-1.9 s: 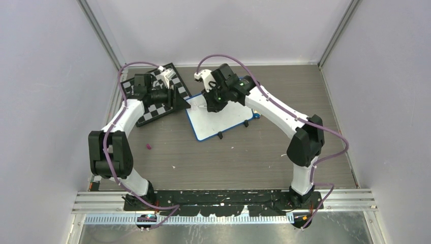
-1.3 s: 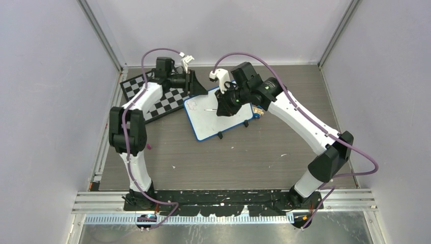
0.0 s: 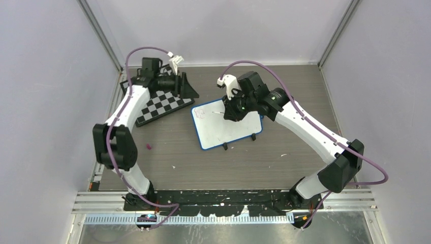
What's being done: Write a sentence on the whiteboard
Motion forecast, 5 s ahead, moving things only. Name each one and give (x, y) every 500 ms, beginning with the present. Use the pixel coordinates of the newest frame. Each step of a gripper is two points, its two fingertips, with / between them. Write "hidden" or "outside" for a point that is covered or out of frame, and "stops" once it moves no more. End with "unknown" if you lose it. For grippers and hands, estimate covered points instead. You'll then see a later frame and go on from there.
robot's left gripper: (195, 94)/(200, 96) (195, 109)/(198, 110) stops
robot's right gripper: (226, 117)/(227, 116) (219, 118)/(220, 117) (216, 114)/(217, 113) (217, 115)/(219, 113) (220, 113)/(222, 112) (217, 113)/(219, 112) (218, 118)/(219, 117) (222, 118)/(223, 117) (222, 116)/(223, 115) (223, 109)/(224, 108) (224, 116)/(225, 115)

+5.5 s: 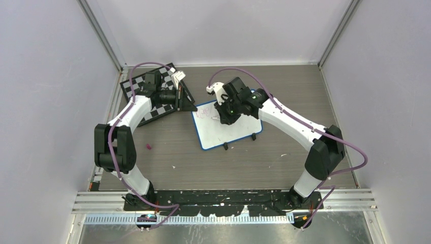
white marker pen: (221, 119) (222, 112) (224, 109) (224, 113) (224, 113) (227, 110) (228, 110) (232, 107) (231, 106) (231, 108) (232, 111)
robot's right gripper: (223, 121)/(224, 120) (224, 114)/(225, 113) (226, 112)/(227, 111) (225, 117)/(227, 116) (223, 118)/(225, 117) (229, 111)/(231, 110) (229, 113)/(231, 112) (234, 110)/(236, 109) (233, 110)/(234, 109) (232, 110)/(233, 108) (234, 115)/(235, 114)

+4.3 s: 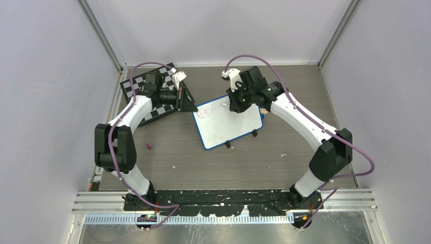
white marker pen: (230, 106) (232, 112) (233, 107) (233, 105) (235, 109) (235, 108) (236, 106) (237, 109) (240, 108) (242, 104) (241, 105)
robot's right gripper: (232, 109)/(233, 108) (233, 115)/(234, 114) (235, 111)/(236, 110) (235, 107)/(236, 106) (237, 114)/(238, 113) (237, 112)/(238, 111) (237, 108)/(239, 107) (239, 112)/(240, 111) (241, 112)/(243, 111) (243, 105)/(245, 104) (241, 107)/(242, 106)

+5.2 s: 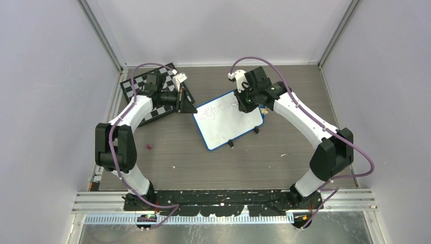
white marker pen: (240, 106) (244, 106) (244, 104) (239, 112) (233, 121) (228, 122) (223, 123) (220, 124) (219, 126) stops
robot's right gripper: (241, 109)/(243, 108) (246, 110)/(247, 109) (246, 108)/(247, 107) (240, 115)/(242, 114) (235, 125)/(236, 124) (237, 121)/(238, 120) (223, 129)/(224, 128) (221, 129)/(222, 128) stops

